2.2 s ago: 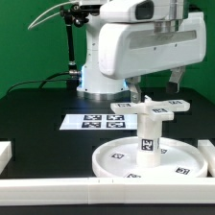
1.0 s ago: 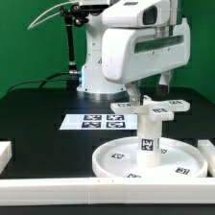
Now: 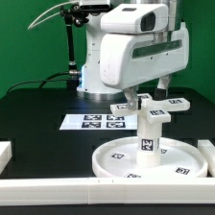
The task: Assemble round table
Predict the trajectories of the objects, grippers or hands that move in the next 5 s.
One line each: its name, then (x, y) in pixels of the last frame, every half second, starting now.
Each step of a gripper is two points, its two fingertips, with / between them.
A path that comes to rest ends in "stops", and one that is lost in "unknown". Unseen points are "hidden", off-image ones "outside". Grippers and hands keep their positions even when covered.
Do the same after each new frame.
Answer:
white cross-shaped table base: (150, 109) (150, 109) (150, 109) (149, 109) (146, 110) (144, 110) (145, 110) (146, 110) (149, 111) stops
white cylindrical table leg: (149, 140) (149, 140) (149, 140) (148, 139) (145, 140) (142, 140) (145, 140) (145, 140) (148, 140) stops
white round tabletop: (150, 161) (150, 161) (150, 161) (149, 161) (146, 161) (143, 161) (146, 161) (146, 161) (149, 161) stops
gripper: (138, 107)/(159, 99) (138, 108)/(160, 99) (137, 110)/(159, 102) (139, 109)/(155, 104) (133, 109)/(153, 104) (131, 108)/(157, 106) (133, 107)/(159, 108) (137, 106)/(158, 110) (143, 105)/(157, 111) (148, 105)/(153, 112) (155, 105)/(146, 112)

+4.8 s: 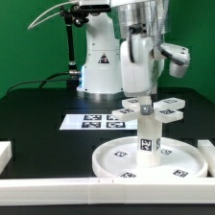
gripper: (152, 105)/(148, 112) (156, 105)/(144, 112) (157, 98)/(144, 106) (151, 92)/(151, 97) (152, 91)/(177, 96) (147, 94)/(181, 96) (144, 97)/(185, 95) (143, 98)/(181, 94) (145, 99)/(172, 93) (143, 101)/(158, 95) (140, 105)/(156, 98)

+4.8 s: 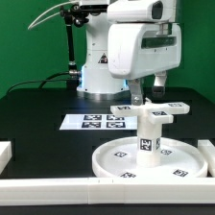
white cross-shaped table base: (150, 111) (150, 111) (149, 111) (146, 111) (136, 111) stops
white cylindrical table leg: (149, 140) (149, 140) (148, 140) (145, 140) (134, 140) stops
white round tabletop: (150, 161) (150, 161) (149, 161) (146, 161) (135, 161) stops
gripper: (141, 103)/(157, 96) (140, 107)/(156, 100) (139, 110)/(156, 103) (141, 109)/(152, 104) (145, 105)/(148, 105) (146, 105)/(146, 105) (138, 100)/(146, 98) (122, 100)/(155, 97) (108, 99)/(147, 99) (111, 101)/(151, 101) (116, 103)/(156, 103)

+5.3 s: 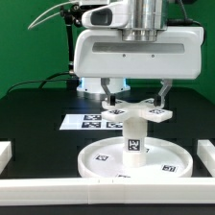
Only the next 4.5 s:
white cross-shaped table base: (135, 111) (135, 111) (134, 111) (134, 111) (139, 111) (141, 111) (144, 111) (148, 111) stops
white cylindrical table leg: (134, 140) (134, 140) (133, 140) (133, 140) (138, 140) (141, 140) (144, 139) (147, 139) stops
white round tabletop: (135, 161) (135, 161) (134, 161) (134, 161) (139, 161) (142, 161) (145, 161) (148, 161) stops
gripper: (116, 105)/(154, 105) (115, 108)/(153, 109) (119, 109)/(148, 109) (121, 109)/(147, 109) (127, 107)/(150, 110) (133, 106)/(153, 111) (140, 106)/(151, 111) (148, 106)/(150, 112) (154, 106)/(147, 112) (156, 85)/(147, 90)

